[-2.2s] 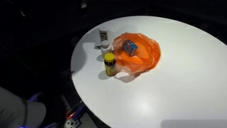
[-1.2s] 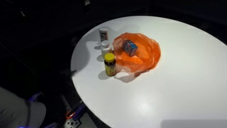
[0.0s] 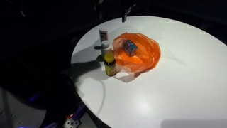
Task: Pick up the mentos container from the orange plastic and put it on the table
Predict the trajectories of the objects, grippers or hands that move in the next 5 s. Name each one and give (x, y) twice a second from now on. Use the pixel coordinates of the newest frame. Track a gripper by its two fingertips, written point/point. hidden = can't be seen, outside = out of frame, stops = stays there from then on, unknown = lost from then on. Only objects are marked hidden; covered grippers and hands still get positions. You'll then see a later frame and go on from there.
gripper: (123, 22)/(101, 19) (126, 22)/(103, 19) (135, 20)/(113, 20) (141, 31)/(119, 30) (140, 42)/(120, 40) (137, 43)/(119, 41) (137, 44)/(119, 42) (135, 44)/(117, 43) (137, 43)/(120, 44) (137, 44)/(121, 46) (135, 47)/(123, 48)

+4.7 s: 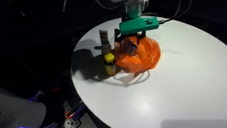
blue mentos container: (130, 48) (130, 46) (129, 44) (125, 37) (120, 28) (116, 25) (106, 20) (102, 19) (100, 19) (99, 23) (98, 28)
white labelled tube: (104, 38) (104, 38) (104, 38) (104, 38) (104, 38) (104, 37) (104, 37) (104, 36) (105, 36) (108, 45) (108, 45)
gripper: (137, 45)/(121, 47) (133, 47)/(124, 48) (133, 43)/(125, 44) (130, 39)/(121, 39) (124, 25)/(115, 27) (121, 25)/(112, 26) (109, 20)/(102, 22) (105, 18)/(99, 20) (103, 17)/(97, 20) (103, 22)/(97, 24) (101, 27)/(95, 29)

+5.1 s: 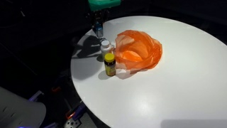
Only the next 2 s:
gripper: (101, 29)/(95, 31) (102, 32)/(95, 34) (106, 33)/(93, 36) (111, 28)/(97, 31) (113, 24)/(96, 24)

